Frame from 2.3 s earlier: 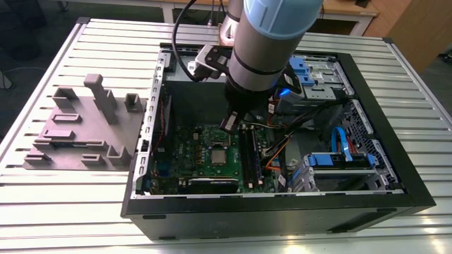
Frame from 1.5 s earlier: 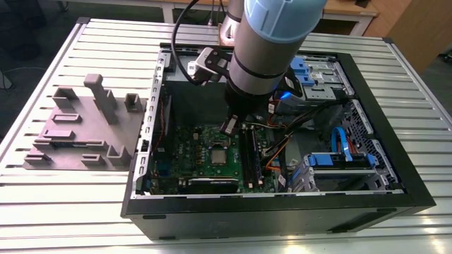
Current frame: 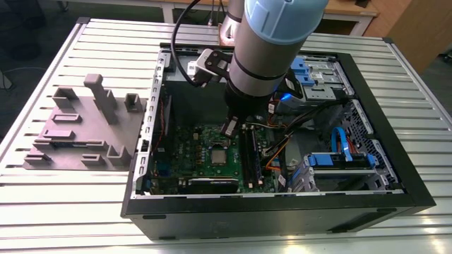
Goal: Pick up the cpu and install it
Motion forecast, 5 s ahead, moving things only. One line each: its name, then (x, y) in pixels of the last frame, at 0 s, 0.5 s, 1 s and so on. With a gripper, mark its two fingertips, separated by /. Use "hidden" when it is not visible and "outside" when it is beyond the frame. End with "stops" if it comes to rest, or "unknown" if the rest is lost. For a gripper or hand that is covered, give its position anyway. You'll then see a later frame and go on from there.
metal CPU socket load plate: (219, 140) (219, 140) (219, 140) (219, 140) (219, 141) (219, 141) (219, 142) (219, 147) (219, 153) (219, 157) (219, 157)
gripper: (235, 131)/(235, 131) (235, 131)/(235, 131) (235, 132)/(235, 132) (235, 132)/(235, 132) (235, 133)/(235, 133) (235, 133)/(235, 134) (235, 134)/(235, 134) (235, 134)/(235, 134) (236, 136)/(235, 136) (232, 137)/(232, 138) (226, 138)/(226, 138)

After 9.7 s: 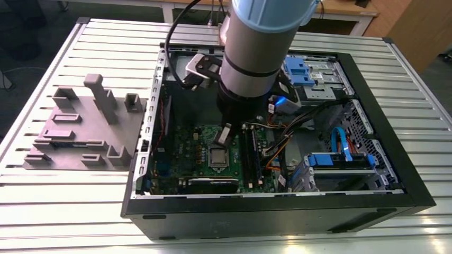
gripper: (230, 143)/(230, 143) (232, 141)/(232, 141) (235, 138)/(235, 138) (237, 135)/(237, 135) (238, 131)/(238, 131) (240, 130)/(240, 130) (241, 129)/(241, 129) (242, 127)/(242, 127) (242, 124)/(242, 124) stops

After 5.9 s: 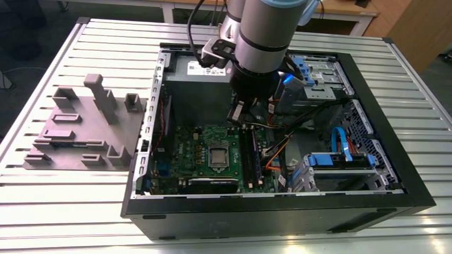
gripper: (239, 126)/(239, 126) (239, 127)/(239, 128) (239, 129)/(239, 129) (238, 131)/(238, 131) (238, 131)/(238, 131) (238, 131)/(238, 131) (238, 132)/(238, 132) (238, 133)/(238, 133) (238, 134)/(238, 134) stops

